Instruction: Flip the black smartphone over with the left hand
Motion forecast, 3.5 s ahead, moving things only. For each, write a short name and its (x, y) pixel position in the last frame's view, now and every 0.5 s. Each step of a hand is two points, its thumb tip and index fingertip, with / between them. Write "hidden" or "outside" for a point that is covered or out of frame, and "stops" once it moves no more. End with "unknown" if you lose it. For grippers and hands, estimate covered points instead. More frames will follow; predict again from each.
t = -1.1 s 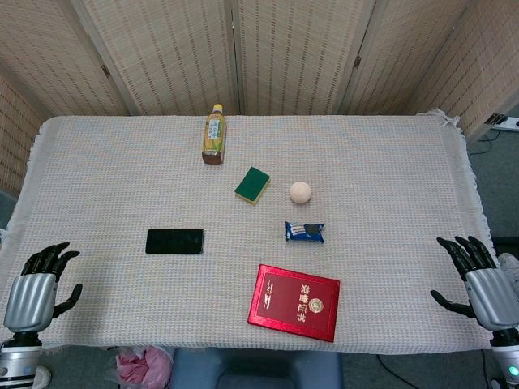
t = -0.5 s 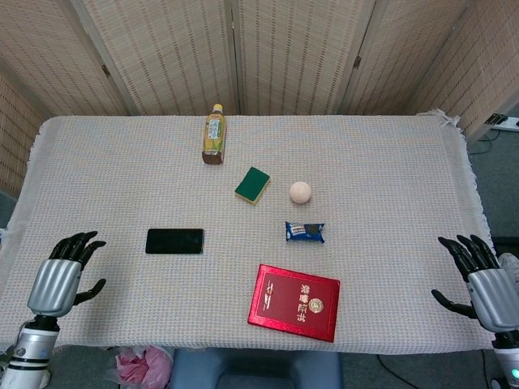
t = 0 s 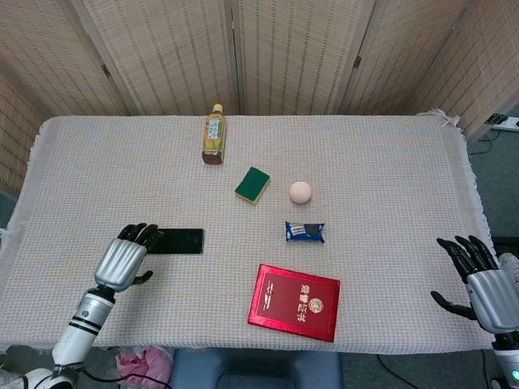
black smartphone with blue back: (174, 241) (174, 241) (174, 241) (174, 241) (174, 237) (172, 237) (166, 225) (162, 216)
left robot hand: (152, 272)/(163, 233) (176, 268)/(183, 232) (176, 261)/(182, 228) (175, 255)/(180, 225) (174, 250)/(178, 224) (172, 247)/(174, 225) (162, 229)/(164, 212) (150, 214)/(150, 186)
right robot hand: (431, 293)/(437, 239) (432, 291)/(438, 237) (432, 290)/(439, 236) (435, 290)/(441, 237) (435, 290)/(442, 237) (437, 290)/(444, 237) (440, 290)/(448, 237) (441, 291)/(449, 237)

